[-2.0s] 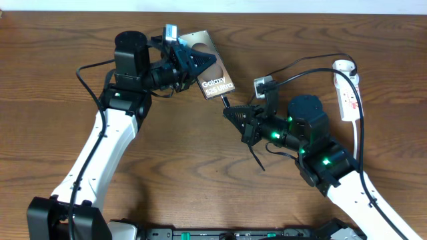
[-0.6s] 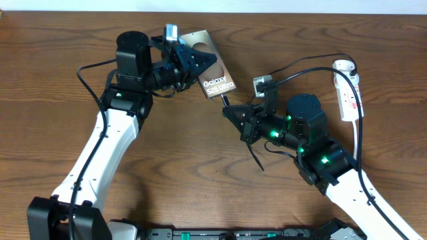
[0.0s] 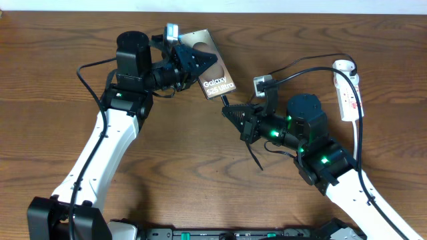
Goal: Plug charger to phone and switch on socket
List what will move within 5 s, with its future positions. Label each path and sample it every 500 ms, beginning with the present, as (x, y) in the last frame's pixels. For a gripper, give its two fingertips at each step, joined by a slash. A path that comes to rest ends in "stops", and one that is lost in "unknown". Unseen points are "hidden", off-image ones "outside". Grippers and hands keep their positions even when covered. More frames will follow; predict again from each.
Galaxy smartphone: (208, 64) (208, 65) (208, 64) (211, 68) (218, 77) (224, 85) (235, 91) (236, 93) (237, 92) (242, 94) (236, 103)
black charger cable: (264, 106) (263, 107) (263, 107) (262, 109) (256, 114) (253, 119) (254, 122) (252, 123) stops
robot's left gripper: (217, 58)/(218, 58) (219, 60)/(219, 60) (219, 60)/(219, 59) (223, 63)/(223, 63) (232, 73)/(232, 72) (236, 83)/(236, 83) (247, 90)/(247, 90) (248, 93)/(249, 93) (243, 88)/(250, 89) (202, 63)/(211, 59) (200, 62)/(210, 58)
robot's right gripper: (224, 109)/(224, 109) (223, 111)/(223, 111) (222, 110)/(222, 110) (221, 105)/(224, 103) (223, 101)/(238, 96) (237, 114)/(243, 104) (235, 116)/(238, 109) (236, 115)/(236, 115) (235, 113)/(235, 113) (241, 114)/(241, 114) (239, 119)/(239, 119)

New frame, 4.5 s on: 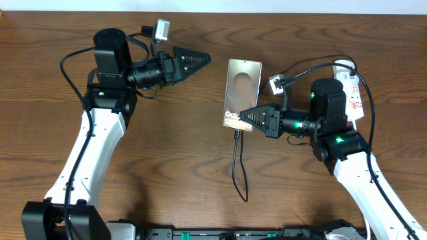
Galaxy smartphone: (242, 95) (235, 103) (228, 110) (222, 113) stops
robot's right gripper: (242, 114)/(242, 114) (238, 119)/(238, 119) (228, 127)/(228, 127) (224, 127)/(224, 127) (222, 127)/(226, 127) (214, 124)/(227, 124) (212, 123)/(228, 123) (218, 117)/(236, 118) (234, 118)/(263, 120) (254, 125)/(285, 122) (268, 124)/(298, 126)

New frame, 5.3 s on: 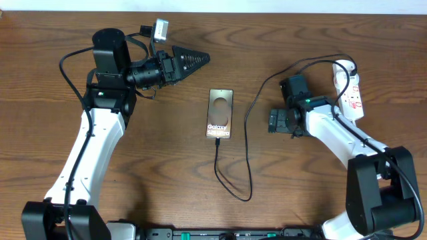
robot's right gripper: (274, 125)/(305, 129) (308, 97)/(339, 110) (328, 91)/(358, 107) (341, 86)/(369, 105) (357, 85)/(386, 105) (363, 89)/(391, 109) (360, 96)/(385, 116) (356, 92)/(381, 112) (361, 89)/(384, 110) (361, 87)/(383, 109) (364, 90)/(386, 112)

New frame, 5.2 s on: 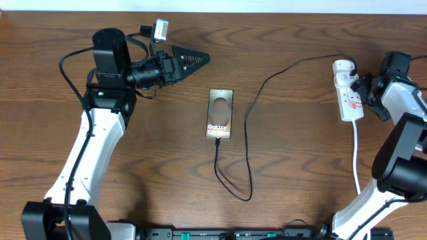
robot's right gripper: (361, 88)/(383, 110) (362, 89)/(384, 111) (362, 88)/(383, 110) (361, 88)/(382, 110) (366, 89)/(387, 112) (364, 89)/(383, 113) (360, 89)/(378, 112) (357, 88)/(375, 112) (354, 89)/(370, 113) (352, 90)/(370, 114) (360, 96)/(378, 119)

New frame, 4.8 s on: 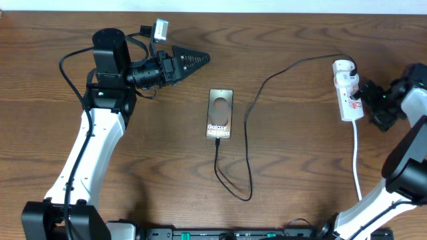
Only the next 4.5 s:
robot's right gripper: (354, 97)/(372, 120) (359, 98)/(380, 119) (349, 111)/(375, 127) (351, 113)/(377, 128) (351, 113)/(377, 128) (349, 101)/(379, 114) (348, 83)/(384, 91) (345, 90)/(382, 98) (313, 125)/(346, 127) (286, 150)/(315, 147)

